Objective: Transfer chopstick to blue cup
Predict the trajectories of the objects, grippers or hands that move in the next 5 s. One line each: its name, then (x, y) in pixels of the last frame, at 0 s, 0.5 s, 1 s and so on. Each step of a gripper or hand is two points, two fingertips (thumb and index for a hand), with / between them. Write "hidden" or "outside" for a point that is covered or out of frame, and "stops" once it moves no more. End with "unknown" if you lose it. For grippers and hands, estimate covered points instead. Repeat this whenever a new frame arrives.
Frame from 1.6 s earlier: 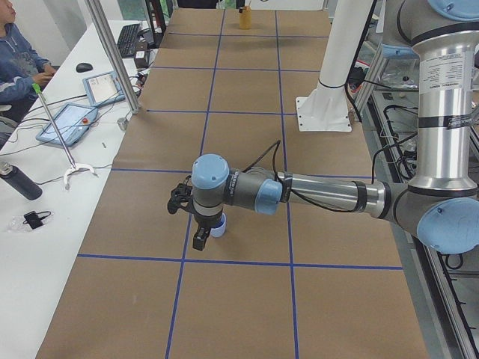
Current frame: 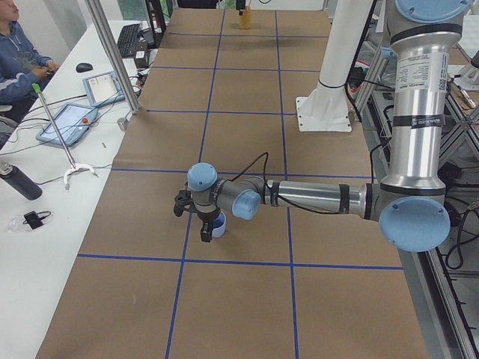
blue cup: (217, 224) (217, 224) (218, 212) (219, 172) (221, 132) (226, 107) (233, 101) (235, 101) (236, 100) (231, 101) (230, 101)
hand on the left: (45, 68)/(49, 72) (39, 61)/(44, 65) (34, 57)/(39, 60) (33, 56)/(38, 60) (33, 56)/(37, 59) (30, 53)/(35, 56) (26, 49)/(31, 50) (24, 48)/(31, 46) (23, 46)/(30, 42) (11, 35)/(19, 34) (17, 42)/(24, 44)
robot's left gripper: (209, 239)/(214, 217) (212, 240)/(217, 219) (213, 238)/(215, 225) (212, 207)/(212, 206) (213, 136)/(213, 135) (227, 105)/(227, 105) (237, 106)/(237, 105) (239, 104)/(239, 104) (237, 103)/(237, 103) (232, 104)/(232, 104) (231, 104)/(231, 103)
robot's right gripper: (241, 16)/(239, 11) (241, 16)/(239, 11) (241, 17)/(239, 12) (241, 17)/(239, 12) (241, 15)/(239, 10) (244, 5)/outside outside stops

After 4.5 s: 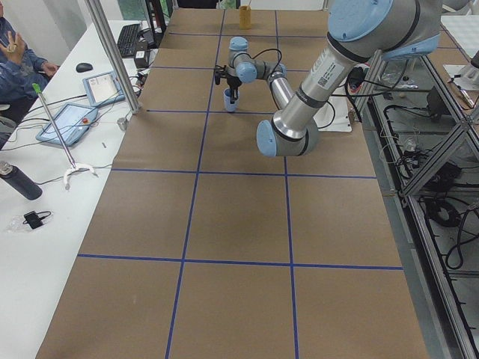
pink chopstick: hidden hidden hidden hidden hidden hidden hidden hidden hidden (219, 18) (223, 37)
hand on the left: (10, 34)/(18, 34) (17, 43)/(24, 45) (25, 52)/(31, 56) (30, 58)/(35, 64) (25, 51)/(32, 55) (19, 45)/(27, 49) (12, 44)/(21, 48) (12, 45)/(21, 48) (20, 45)/(27, 49) (27, 46)/(34, 49) (25, 47)/(31, 50)
robot's left gripper: (232, 104)/(232, 103) (231, 104)/(231, 103) (227, 103)/(226, 94) (226, 102)/(224, 89) (226, 102)/(224, 89) (227, 103)/(224, 90) (227, 105)/(225, 92) (227, 105)/(225, 92) (224, 110)/(223, 96) (210, 132)/(212, 116) (201, 152)/(205, 135)
robot's right gripper: outside outside outside (250, 7)/outside (250, 9)/(250, 3) (251, 7)/(251, 6) (250, 4)/(250, 3) outside outside (228, 3)/(228, 3) (230, 45)/(231, 44)

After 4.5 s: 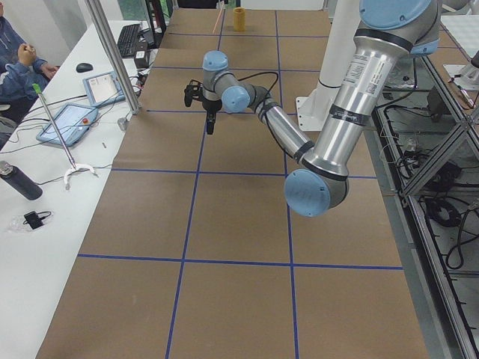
pink chopstick: (219, 18) (223, 38) (228, 59) (232, 78) (237, 91) stops
robot's left gripper: (209, 135)/(211, 118) (200, 153)/(205, 136) (199, 156)/(204, 139) (199, 156)/(204, 139) (199, 156)/(204, 138) (199, 156)/(204, 139) (198, 157)/(204, 140) (194, 171)/(203, 154) (190, 188)/(201, 170) (192, 196)/(202, 176) (195, 199)/(205, 178)
robot's right gripper: (227, 6)/(227, 6) (231, 48)/(232, 48) (236, 60)/(237, 60) (237, 64)/(238, 63) (238, 70)/(240, 68) (227, 47)/(234, 44) (225, 24)/(229, 21) (233, 11)/(232, 6) (235, 8)/(234, 2) stops

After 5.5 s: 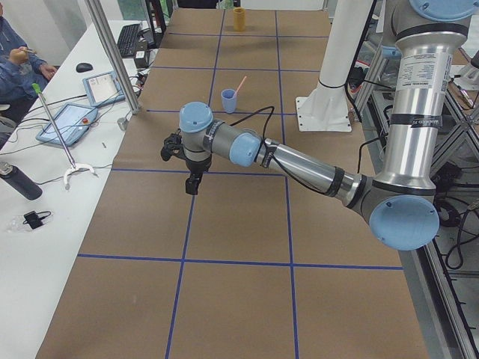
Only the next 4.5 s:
hand on the left: (23, 49)/(30, 52) (22, 49)/(28, 52) (22, 49)/(27, 52) (29, 55)/(34, 58) (36, 61)/(42, 64) (39, 63)/(45, 67) (42, 65)/(48, 69) (44, 67)/(51, 72) (44, 73)/(48, 79) (42, 81)/(42, 88)
robot's left gripper: (194, 193)/(205, 172) (191, 192)/(202, 171) (189, 195)/(199, 174) (187, 194)/(198, 173) (187, 194)/(198, 173) (187, 194)/(198, 173) (183, 197)/(195, 177) stops

